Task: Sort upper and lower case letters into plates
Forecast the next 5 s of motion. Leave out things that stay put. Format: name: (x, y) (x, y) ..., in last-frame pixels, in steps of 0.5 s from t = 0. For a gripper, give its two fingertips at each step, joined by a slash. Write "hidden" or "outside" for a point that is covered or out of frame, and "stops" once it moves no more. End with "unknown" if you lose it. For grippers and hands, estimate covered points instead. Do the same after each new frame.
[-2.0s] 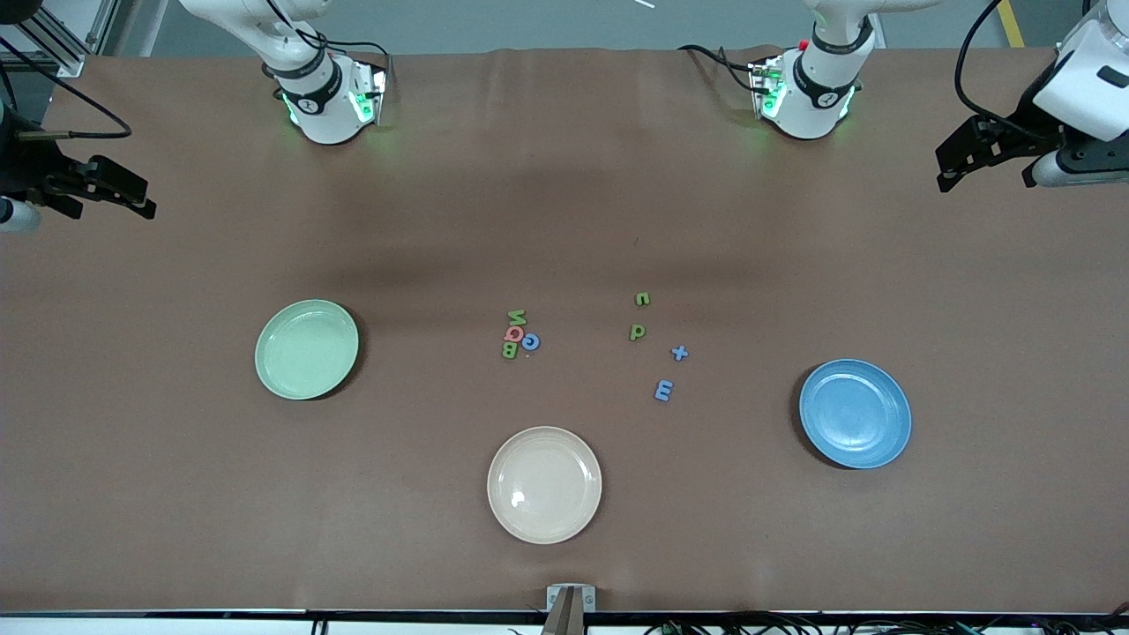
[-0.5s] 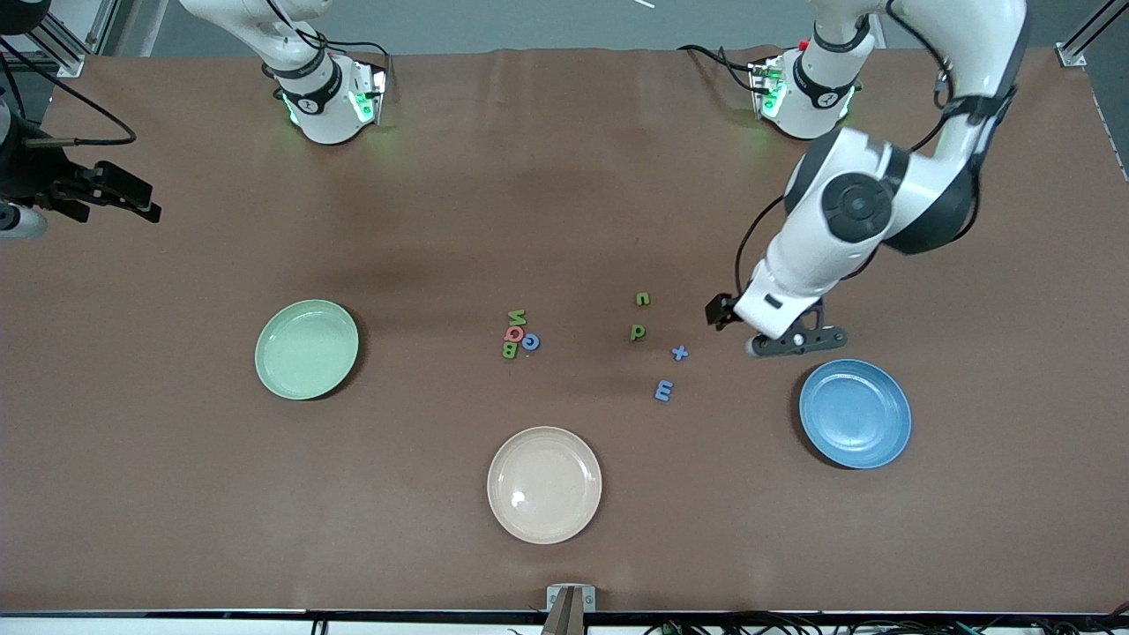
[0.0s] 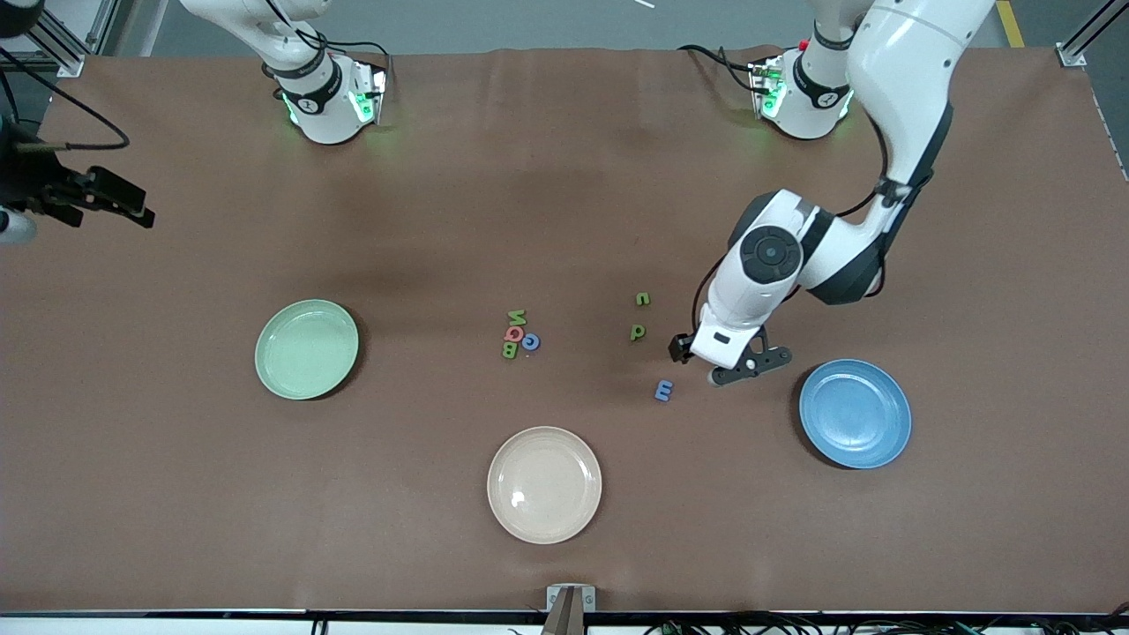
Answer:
robot's left gripper: (684, 359)/(726, 346) (663, 358)/(697, 345) (667, 358)/(695, 345) (672, 357)/(683, 351) (728, 382)/(739, 375) (815, 380)/(827, 374) (845, 382)/(857, 375) (839, 392)/(860, 381) (772, 384)/(813, 362) (654, 347)/(695, 330) (623, 329)/(660, 322)
robot's right gripper: (85, 222)/(152, 222) (166, 317)/(223, 319) (305, 343)/(352, 364) (427, 359)/(465, 384) (467, 352)/(502, 374) (489, 342)/(519, 358) (495, 347)/(521, 360) (507, 350)/(518, 355) (471, 368)/(482, 373) (349, 371)/(362, 374) (307, 340)/(319, 341)

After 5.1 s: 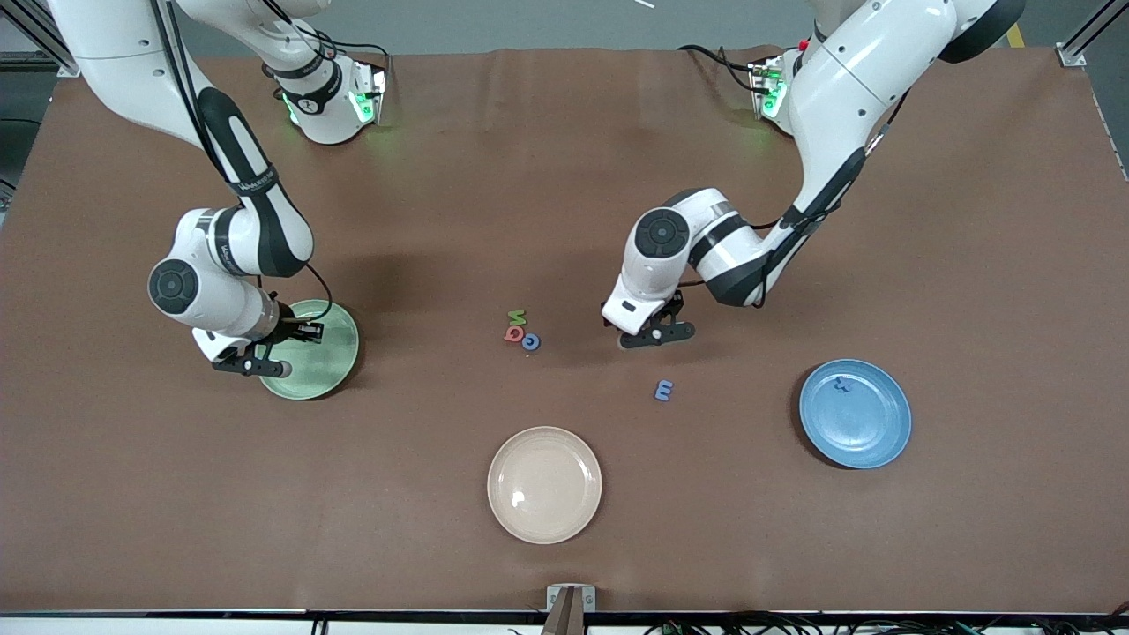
robot's left gripper: (618, 326)/(654, 320) (622, 329)/(654, 326) (622, 333)/(650, 330) (640, 342)/(652, 340) (703, 374)/(716, 369) (808, 388)/(822, 384) (861, 390)/(875, 388) (858, 395)/(885, 393) (800, 374)/(849, 368) (698, 327)/(742, 316) (628, 300)/(667, 289)
robot's right gripper: (306, 337)/(318, 338) (301, 335)/(324, 337) (336, 336)/(380, 347) (417, 330)/(457, 347) (466, 328)/(502, 350) (484, 317)/(520, 339) (492, 316)/(527, 339) stops

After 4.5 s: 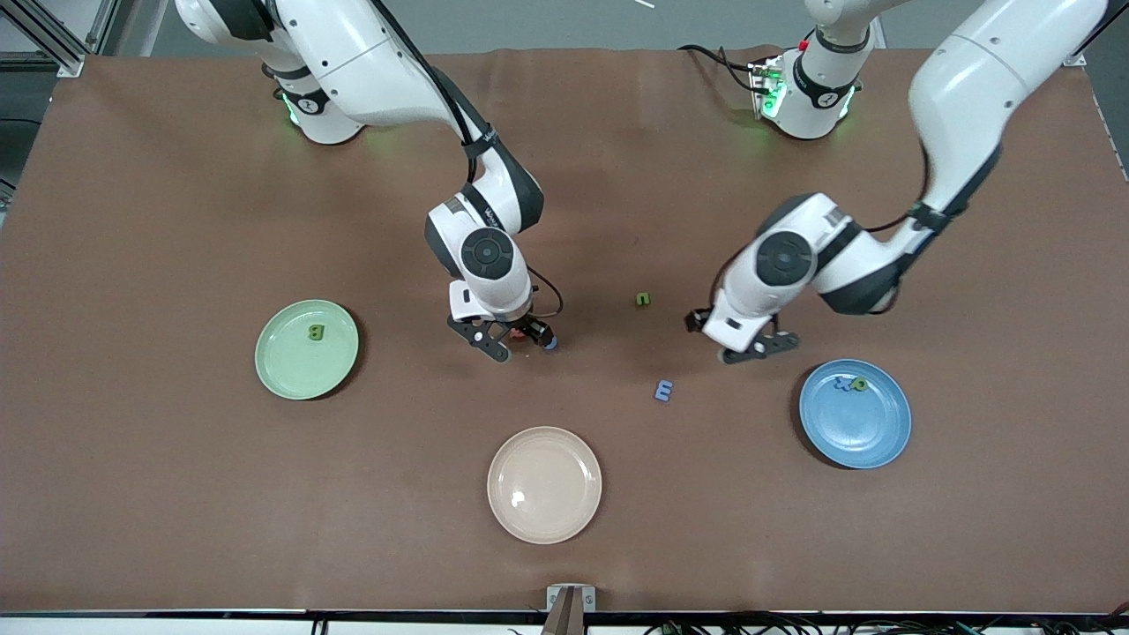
red letter Q: (517, 332) (518, 330) (519, 329) (520, 328) (516, 330) (511, 335) (510, 335) (508, 336) (507, 337) (489, 344) (460, 356)
robot's left gripper: (697, 327)/(741, 315) (628, 299)/(667, 289) (629, 300)/(659, 291) (634, 302)/(649, 297) (647, 317)/(659, 313) (712, 364)/(723, 358) (806, 378)/(820, 373) (853, 378)/(866, 374) (858, 382)/(871, 379) (854, 383)/(874, 379) (829, 392)/(875, 380)
robot's right gripper: (503, 314)/(538, 337) (500, 312)/(534, 335) (504, 304)/(538, 325) (505, 307)/(538, 325) (506, 313)/(524, 321) (497, 324)/(498, 324) (496, 324)/(512, 332) (494, 316)/(530, 335) (501, 321)/(523, 333) (493, 332)/(507, 340) (416, 345)/(432, 351)

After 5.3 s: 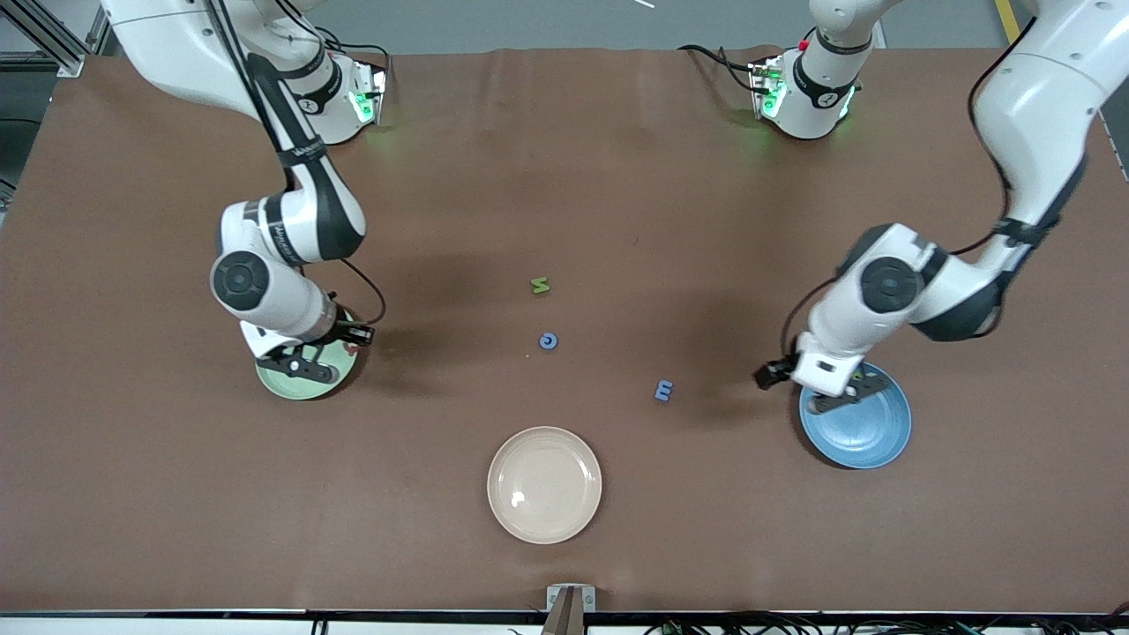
blue letter m: (663, 390) (663, 390) (663, 390) (663, 390) hidden hidden hidden hidden (695, 409) (736, 403) (769, 399)
robot's left gripper: (766, 386)/(810, 370) (686, 376)/(725, 352) (649, 390)/(676, 356) (648, 399)/(671, 362) (656, 401)/(675, 362) (657, 404)/(673, 364) (660, 406)/(675, 368) (663, 404)/(671, 383) (685, 418)/(693, 401) (732, 409)/(743, 393) (790, 409)/(805, 395)
robot's right gripper: (348, 336)/(364, 340) (331, 333)/(347, 336) (318, 332)/(343, 337) (334, 327)/(376, 339) (445, 305)/(483, 327) (518, 315)/(550, 345) (530, 324)/(557, 353) (538, 329)/(557, 348) (541, 335)/(552, 347) (451, 345)/(465, 355) (320, 339)/(336, 345)

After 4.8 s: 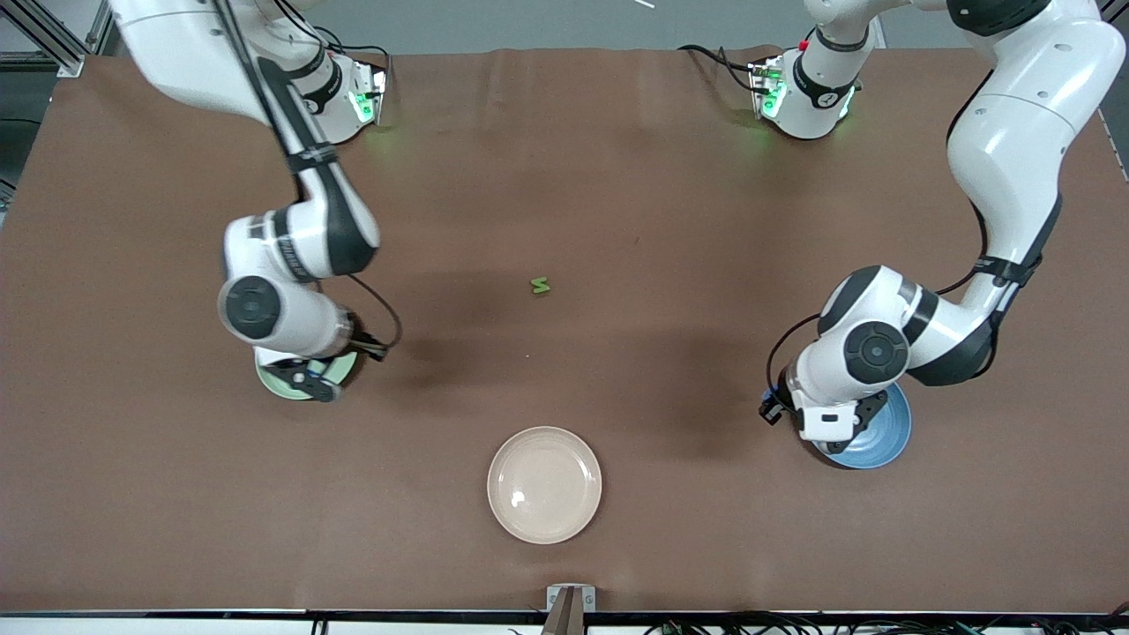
blue letter m: (769, 399) hidden hidden hidden hidden hidden hidden (834, 397) stops
robot's left gripper: (768, 406)/(782, 391) (815, 406)/(832, 394) (831, 400)/(851, 393) (833, 397)/(854, 395) (827, 398)/(848, 396) (846, 399)/(867, 402) (830, 397)/(850, 402) (824, 394)/(868, 403) (839, 379)/(893, 388) (875, 362)/(933, 367) (948, 345)/(1015, 343)
robot's right gripper: (364, 338)/(380, 347) (284, 341)/(301, 346) (276, 346)/(291, 350) (273, 345)/(298, 351) (323, 327)/(363, 346) (448, 296)/(484, 320) (504, 287)/(531, 318) (525, 276)/(546, 308) (531, 280)/(545, 303) (536, 278)/(547, 296) (526, 292)/(534, 305)

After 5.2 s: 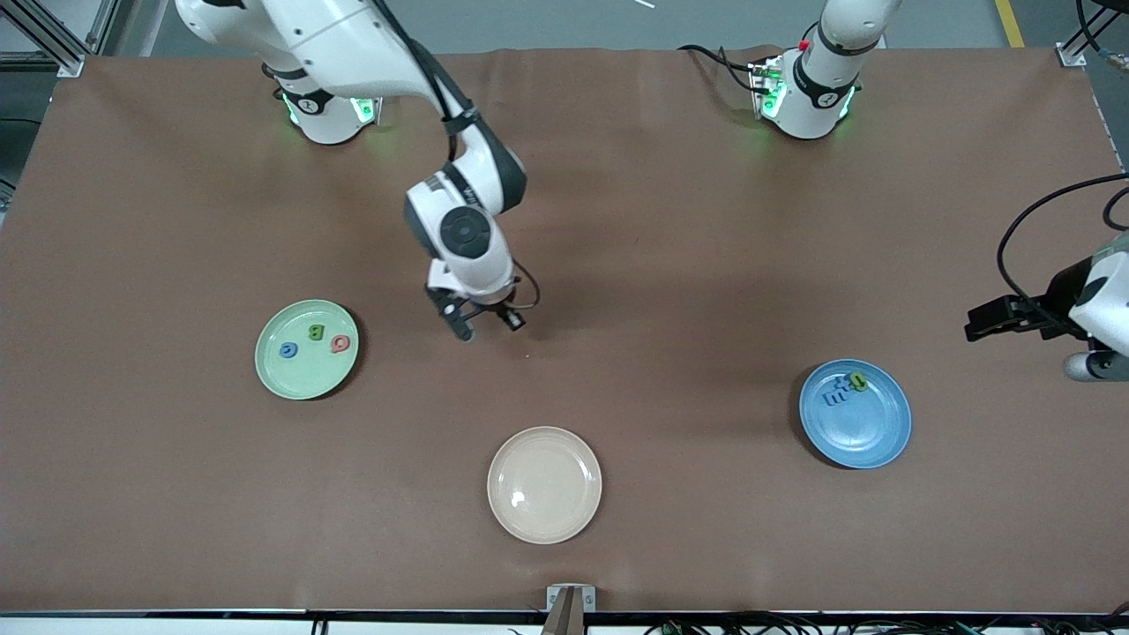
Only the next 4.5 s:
robot's left gripper: (971, 334)/(1039, 332) (971, 319)/(1042, 319) (965, 308)/(1038, 309) (953, 309)/(1029, 309) (947, 303)/(1024, 296) (975, 280)/(1052, 271) (952, 232)/(1029, 226) (942, 180)/(1020, 175) (938, 175)/(1016, 170) (942, 196)/(1020, 191)
robot's right gripper: (499, 306)/(508, 318) (381, 338)/(394, 349) (303, 364)/(316, 373) (299, 372)/(312, 379) (300, 371)/(314, 378) (286, 361)/(320, 380) (240, 348)/(288, 359) (159, 309)/(218, 314) (105, 301)/(166, 305) (79, 303)/(145, 307)

